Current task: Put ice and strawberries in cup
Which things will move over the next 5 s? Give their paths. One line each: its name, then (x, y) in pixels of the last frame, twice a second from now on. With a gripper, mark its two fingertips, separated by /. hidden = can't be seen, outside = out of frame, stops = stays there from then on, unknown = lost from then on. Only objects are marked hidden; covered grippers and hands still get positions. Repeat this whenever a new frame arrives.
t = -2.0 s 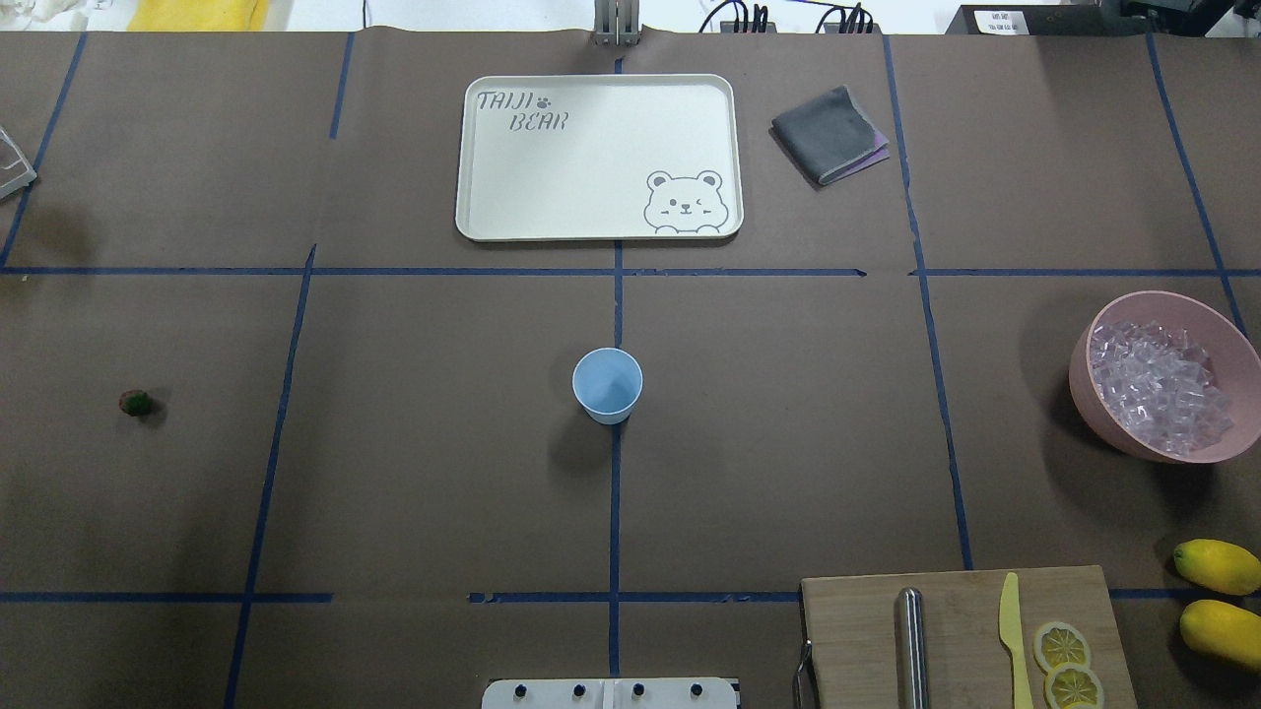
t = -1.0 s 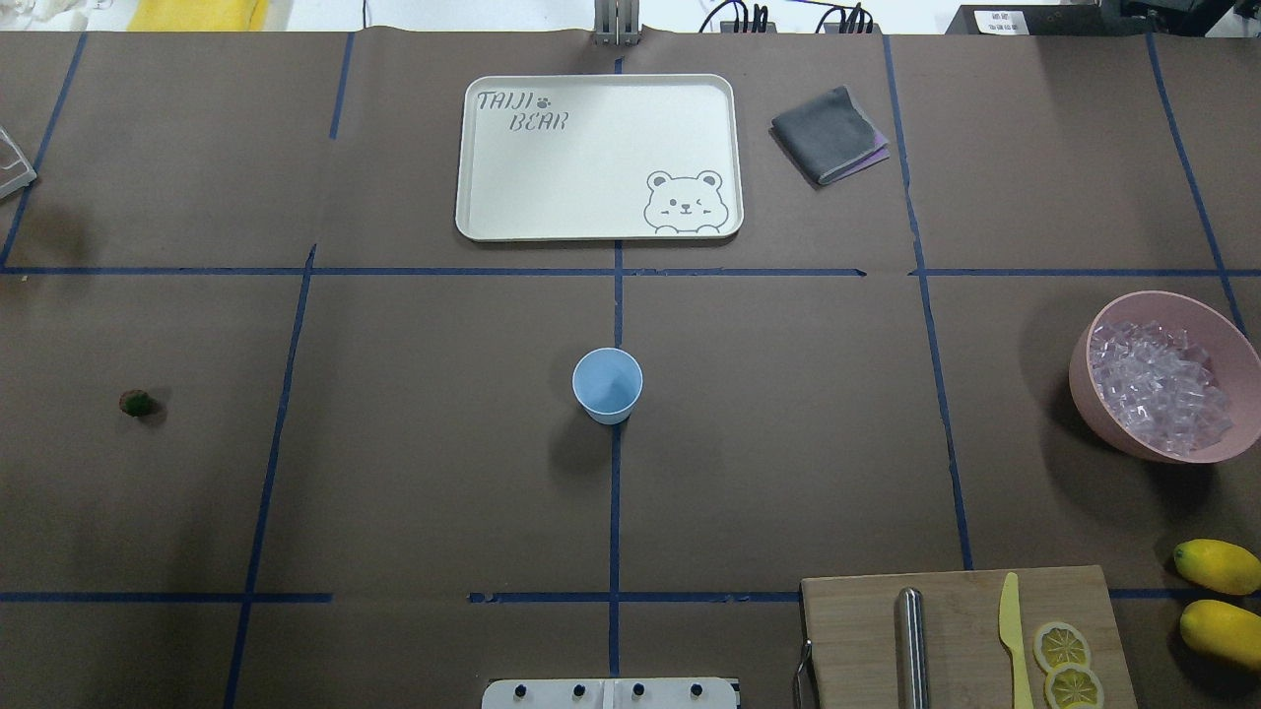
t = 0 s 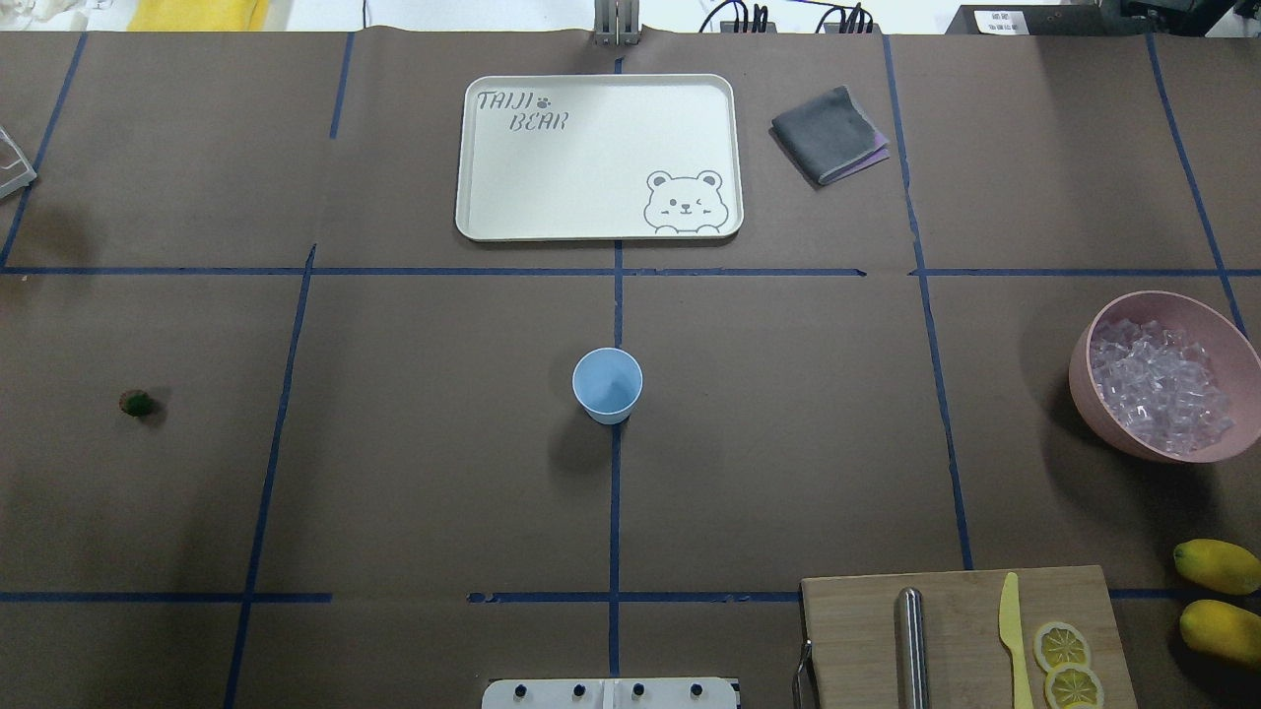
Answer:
black robot gripper: outside outside outside (1186, 337)/(1214, 327) (1170, 346)/(1198, 336) (1151, 351)/(1179, 341) (1139, 355)/(1168, 345) (1132, 360)/(1162, 350) (1137, 370)/(1166, 360) (1146, 374)/(1172, 365) (1157, 374)/(1170, 368)

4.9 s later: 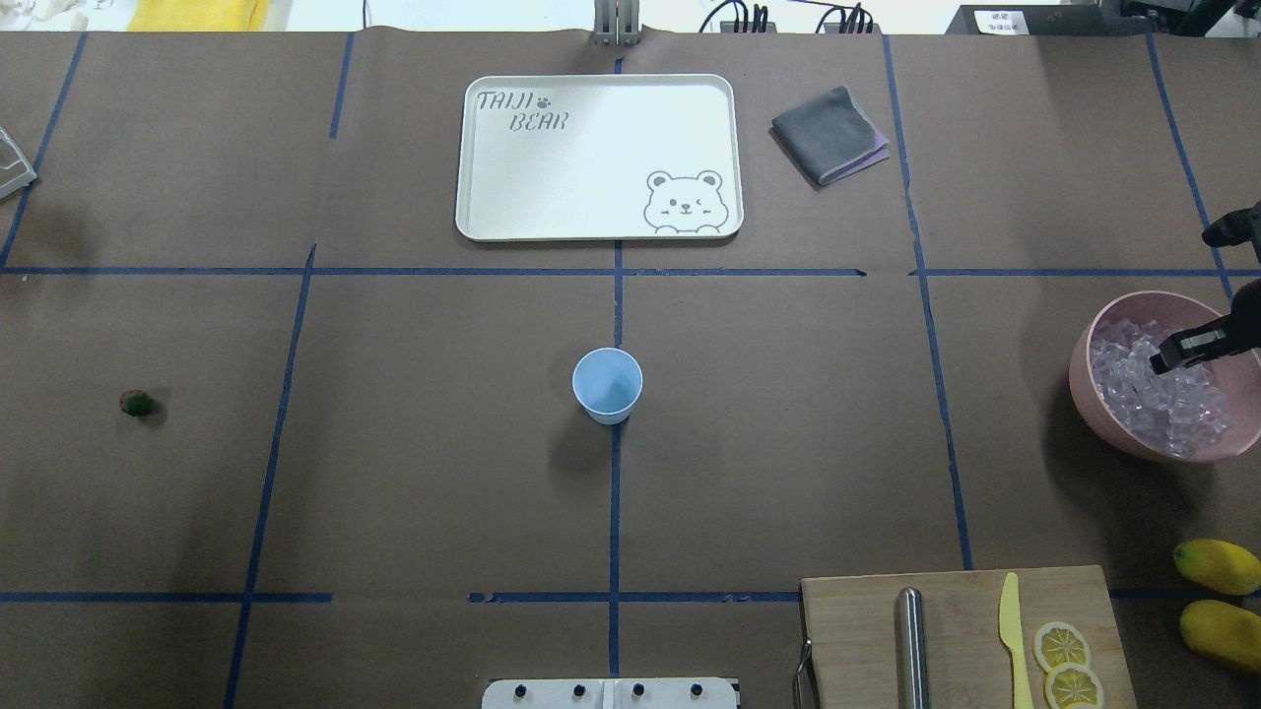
clear ice cube: (1163, 374) (1169, 370) (1206, 344) (1145, 312) (1037, 298) (849, 336) (682, 356) hidden hidden hidden (603, 402)
black robot gripper: (1157, 374)/(1170, 368) (1163, 370)/(1177, 364) (1202, 342)/(1216, 336) (1138, 311)/(1155, 306) (1027, 298)/(1047, 290) (839, 335)/(862, 331) (667, 355)/(693, 355) (637, 363)/(662, 364) (607, 371)/(631, 372) (594, 377)/(619, 379) (585, 372)/(629, 373)

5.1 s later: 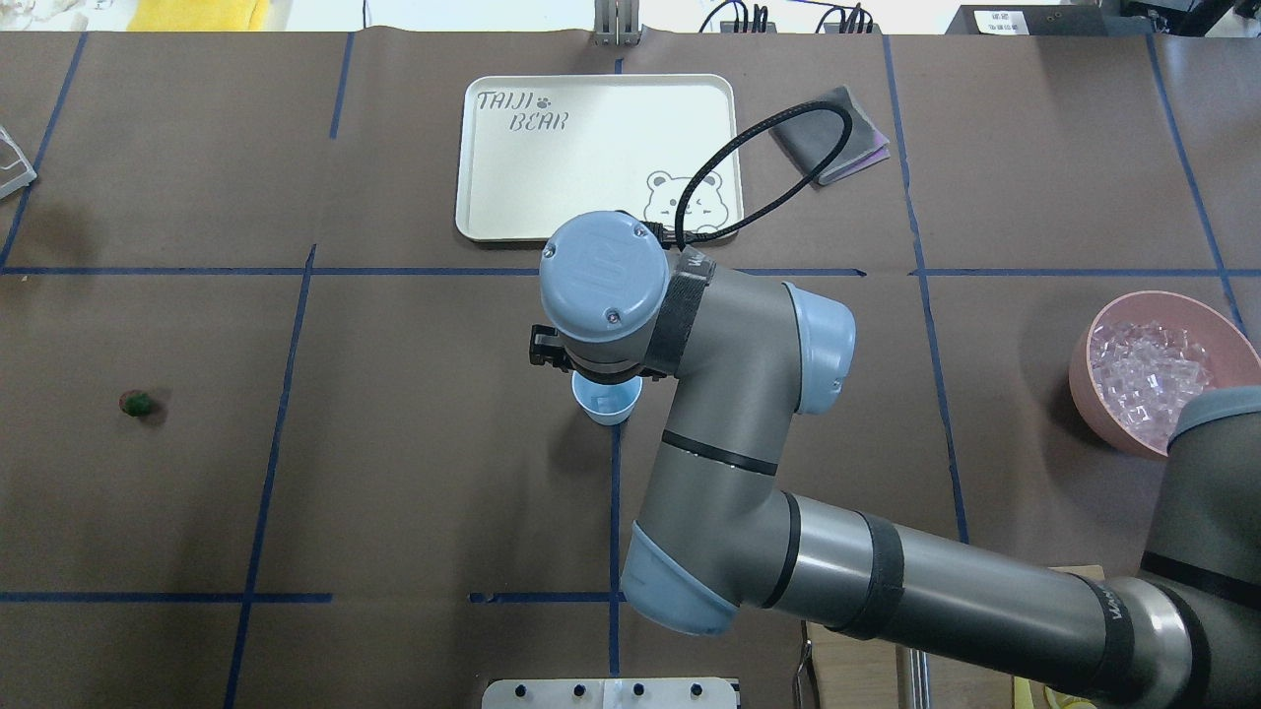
black robot gripper: (583, 370)/(630, 372) (676, 316)/(725, 314) (875, 284)/(915, 274) (1090, 279)/(1121, 264) (1210, 348)/(1238, 336) (1190, 367)/(1217, 357) (1165, 389)/(1193, 380) (1161, 398)/(1189, 388) (1162, 402)/(1189, 392) stops

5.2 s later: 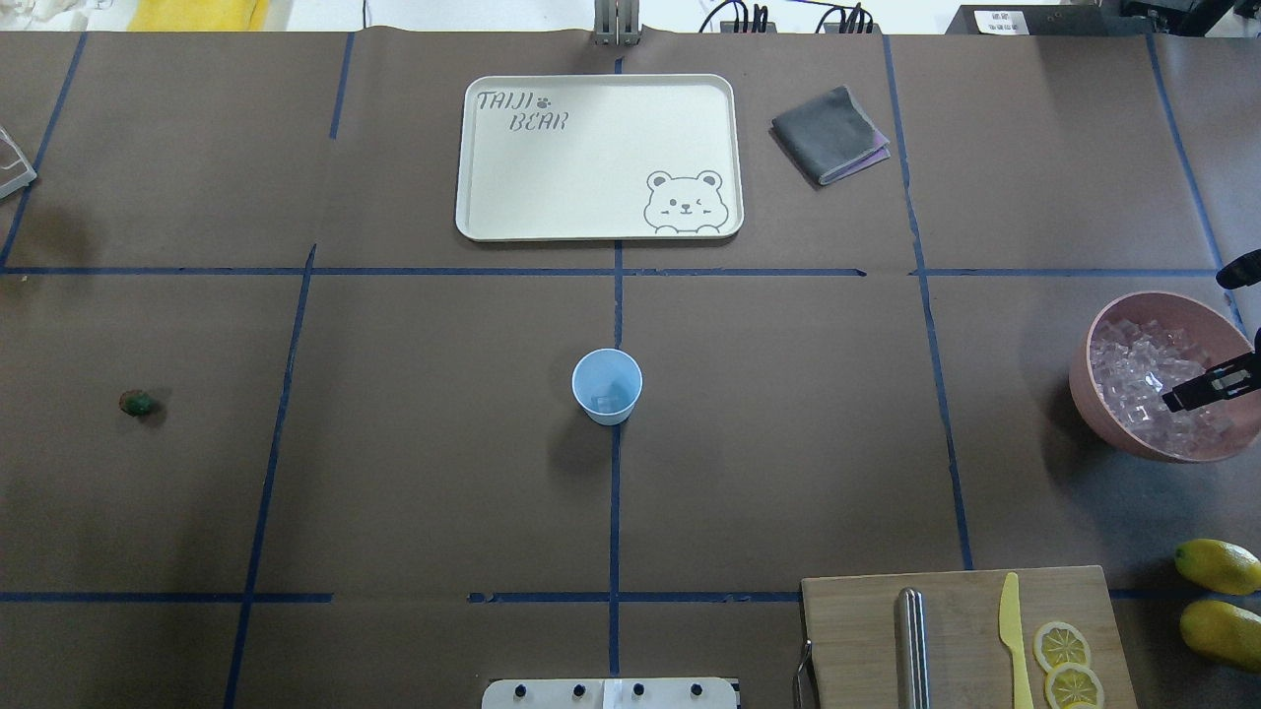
clear ice cube: (1184, 412) (1184, 412) (1189, 407) (1206, 388) (1194, 358) (1068, 329) (895, 329) (735, 353) (629, 367) (607, 377) (609, 384)
black robot gripper: (1170, 412)/(1192, 404) (1177, 410)/(1192, 405) (1183, 405)/(1196, 401) (1200, 386)/(1214, 382) (1187, 356)/(1202, 351) (1058, 329)/(1077, 322) (883, 331)/(906, 323) (721, 353)/(748, 349) (615, 366)/(642, 366) (593, 377)/(621, 377) (589, 377)/(624, 377)

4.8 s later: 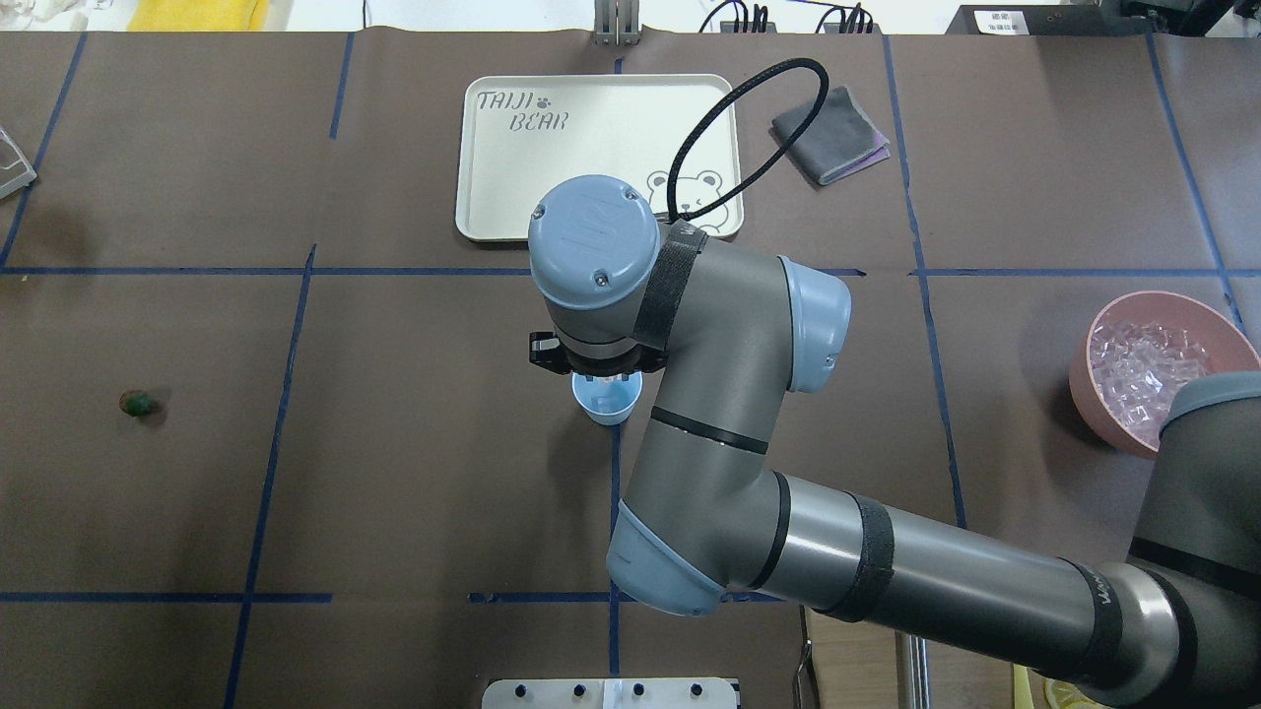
black robot gripper: (593, 378)/(621, 378) (584, 375)/(629, 375) (631, 346)/(679, 343) (723, 317)/(771, 310) (882, 319)/(921, 306) (1041, 326)/(1075, 311) (1169, 332)/(1196, 318) (1170, 339)/(1197, 326) (1158, 360)/(1186, 348) (1141, 388)/(1169, 376) (1134, 400)/(1161, 389)

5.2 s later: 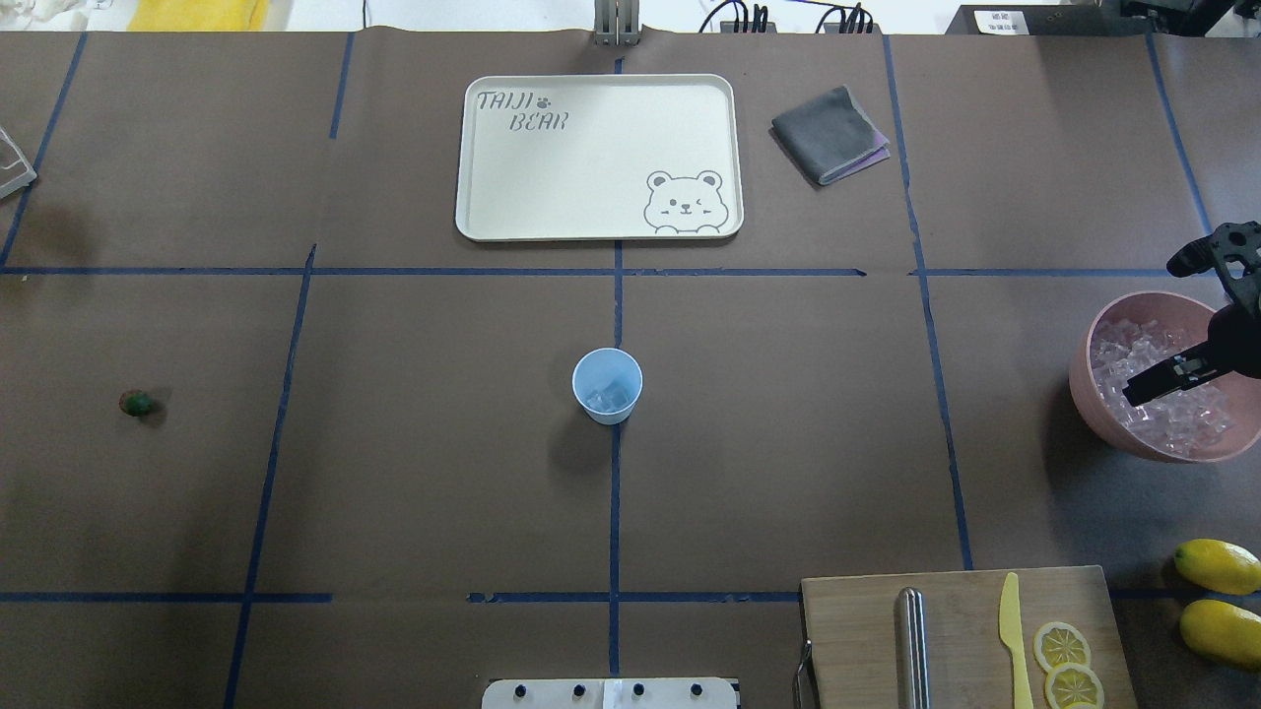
clear ice cube: (1141, 396) (1141, 396) (1141, 396) (1141, 396) (1141, 396) (1141, 396) (1141, 396) (1141, 391) (1175, 353) (1132, 322) (1013, 304)
black robot gripper: (1131, 406)/(1158, 394) (1126, 404)/(1153, 392) (1121, 400)/(1150, 388) (1120, 398)/(1149, 386) (1127, 397)/(1149, 387) (1132, 397)/(1149, 389) (1133, 397)/(1149, 390) (1134, 391)/(1149, 385) (1169, 352)/(1183, 346) (1124, 322)/(1141, 315) (1002, 306)/(1023, 298)

